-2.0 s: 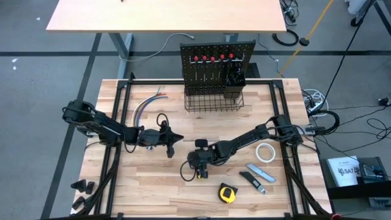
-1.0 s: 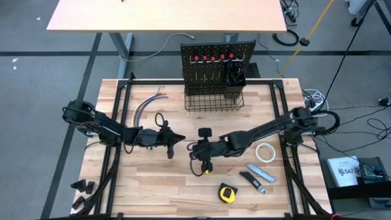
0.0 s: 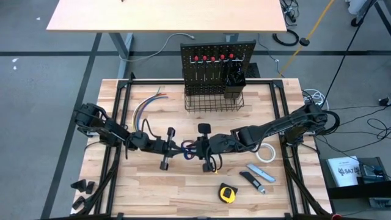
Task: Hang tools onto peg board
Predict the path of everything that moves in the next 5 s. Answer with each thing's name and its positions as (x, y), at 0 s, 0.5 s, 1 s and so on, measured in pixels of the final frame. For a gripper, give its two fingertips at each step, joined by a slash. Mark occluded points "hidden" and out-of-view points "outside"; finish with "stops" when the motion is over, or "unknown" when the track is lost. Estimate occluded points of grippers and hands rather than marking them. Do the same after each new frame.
red and blue scissors: (194, 152) (186, 152) (185, 152) (186, 152) (186, 152) (186, 152) (186, 152) (186, 154) (186, 156) (186, 159) (186, 165)
robot's left gripper: (187, 152)/(187, 152) (187, 154)/(187, 154) (188, 153)/(188, 153) (189, 150)/(189, 150) (189, 151)/(189, 151) (189, 151)/(189, 151) (189, 151)/(189, 151) (189, 154)/(189, 154) (188, 160)/(188, 160) (188, 161)/(188, 161) (184, 169)/(184, 169)
robot's right gripper: (188, 151)/(188, 147) (186, 149)/(186, 148) (183, 153)/(183, 153) (186, 154)/(186, 153) (186, 158)/(186, 154) (187, 158)/(186, 152) (187, 159)/(187, 153) (186, 157)/(186, 152) (185, 158)/(184, 152) (184, 160)/(183, 154) (181, 166)/(180, 160)

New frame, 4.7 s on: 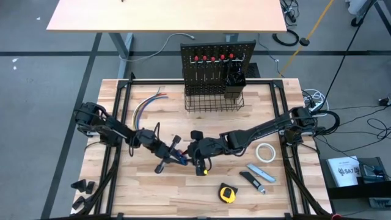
red and blue scissors: (186, 161) (186, 167) (185, 169) (188, 165) (193, 145) (197, 127) (196, 128) (196, 129) (193, 137) (194, 140) (195, 141)
robot's left gripper: (186, 163)/(186, 163) (185, 172)/(185, 172) (183, 173)/(183, 173) (177, 172)/(177, 172) (175, 138)/(175, 138) (171, 136)/(171, 136) (179, 129)/(179, 130) (184, 128)/(184, 128) (184, 127)/(184, 127) (190, 133)/(190, 133) (190, 131)/(190, 131)
robot's right gripper: (182, 161)/(182, 155) (181, 168)/(179, 163) (181, 168)/(179, 164) (181, 165)/(180, 161) (194, 148)/(194, 144) (222, 103)/(222, 103) (201, 132)/(202, 130) (197, 125)/(197, 125) (195, 136)/(195, 136) (194, 140)/(194, 140) (194, 143)/(194, 143)

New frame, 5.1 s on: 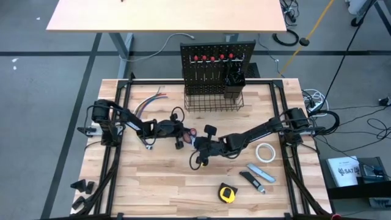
robot's left gripper: (191, 130)/(191, 130) (192, 131)/(192, 131) (192, 132)/(192, 132) (191, 133)/(191, 133) (191, 133)/(191, 133) (192, 132)/(192, 133) (184, 127)/(185, 130) (184, 134)/(184, 137) (188, 134)/(188, 139) (189, 139)/(188, 147) (189, 145)/(189, 147)
robot's right gripper: (194, 143)/(194, 143) (196, 145)/(196, 144) (195, 148)/(199, 140) (196, 153)/(200, 145) (204, 152)/(206, 150) (206, 150)/(207, 148) stops

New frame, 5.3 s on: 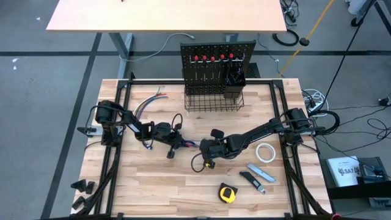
red and blue scissors: (195, 145) (195, 145) (195, 144) (198, 143) (215, 128) (238, 98) (243, 83) (246, 72) (241, 74) (239, 76) (237, 77)
robot's left gripper: (189, 145)/(189, 146) (189, 145)/(189, 146) (189, 146)/(189, 148) (190, 139)/(189, 145) (183, 133)/(183, 140) (190, 124)/(192, 131) (192, 129)/(193, 137) (191, 133)/(192, 141) stops
robot's right gripper: (204, 150)/(205, 148) (199, 151)/(201, 144) (197, 148)/(198, 145) (199, 146)/(199, 146) (209, 133)/(209, 133) (237, 90)/(237, 90) (247, 68)/(248, 68) (240, 68)/(240, 68) (238, 70)/(239, 70) (235, 72)/(240, 70) (239, 73)/(246, 69)

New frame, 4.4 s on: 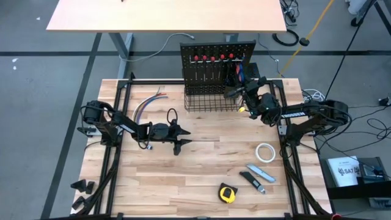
robot's left gripper: (191, 134)/(192, 141) (191, 134)/(192, 141) (191, 134)/(192, 141) (193, 135)/(194, 143) (195, 140)/(195, 148) (196, 139)/(195, 148) (196, 139)/(196, 148) (205, 148)/(203, 158) stops
robot's right gripper: (235, 72)/(239, 71) (239, 72)/(246, 69) (244, 73)/(245, 73) (237, 92)/(237, 92) (234, 137)/(234, 137) (247, 157)/(248, 155) (258, 177)/(259, 169) (262, 180)/(263, 172) (263, 179)/(265, 171) (258, 178)/(260, 170) (258, 176)/(259, 172)

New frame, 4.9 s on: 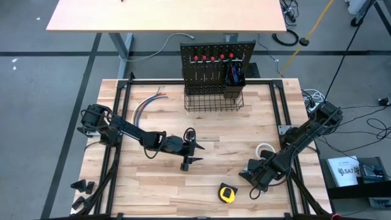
light blue blade case: (258, 174) (241, 151) (224, 128) (211, 110) (203, 99) hidden hidden hidden (205, 104) stops
robot's left gripper: (205, 149)/(203, 158) (204, 148)/(203, 157) (195, 141)/(193, 150) (184, 133)/(184, 143) (184, 133)/(184, 143) (184, 133)/(184, 143) (184, 133)/(184, 143) (184, 133)/(184, 143) (184, 134)/(184, 144) (186, 136)/(186, 146) (188, 137)/(188, 147)
robot's right gripper: (258, 176)/(259, 171) (247, 170)/(248, 165) (223, 138)/(224, 133) (207, 107)/(207, 102) (201, 100)/(202, 95) (203, 100)/(203, 96) (203, 102)/(204, 93) (203, 104)/(203, 94) (210, 126)/(213, 116) (238, 164)/(243, 154) (249, 183)/(254, 174)

